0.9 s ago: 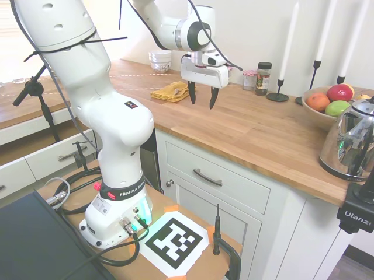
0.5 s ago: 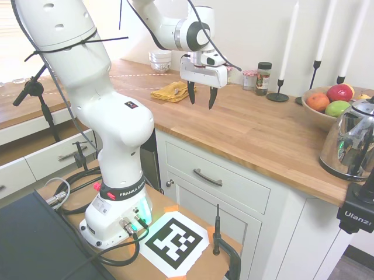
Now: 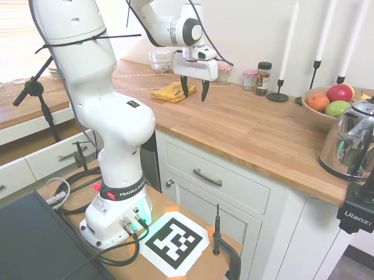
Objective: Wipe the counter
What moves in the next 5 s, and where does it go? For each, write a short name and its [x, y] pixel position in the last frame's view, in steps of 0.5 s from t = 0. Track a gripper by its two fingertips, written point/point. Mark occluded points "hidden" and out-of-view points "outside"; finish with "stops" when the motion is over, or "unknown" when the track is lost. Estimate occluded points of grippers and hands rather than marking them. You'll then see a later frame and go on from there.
folded yellow cloth: [174, 92] [174, 92] [174, 92] [174, 92] [174, 92] [174, 92] [175, 92] [177, 93] [180, 93] [192, 96] [212, 101]
gripper: [203, 99]/[188, 95] [191, 88]/[176, 85] [188, 82]/[174, 81] [187, 86]/[173, 84] [186, 93]/[173, 92] [186, 94]/[173, 93] [183, 94]/[174, 93] [181, 95]/[176, 94] [180, 94]/[180, 94] [194, 97]/[194, 97] [219, 104]/[219, 104]

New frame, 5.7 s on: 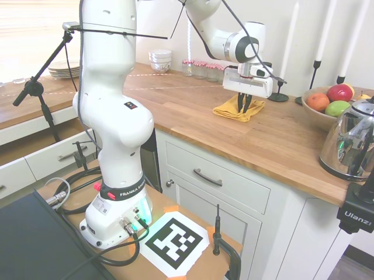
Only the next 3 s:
folded yellow cloth: [239, 108] [238, 108] [213, 102] [190, 97] [182, 95] stops
gripper: [242, 112]/[242, 112] [240, 111]/[240, 111] [214, 104]/[214, 104] [189, 98]/[188, 98] [183, 96]/[182, 96] [184, 97]/[182, 96] [188, 97]/[181, 96]

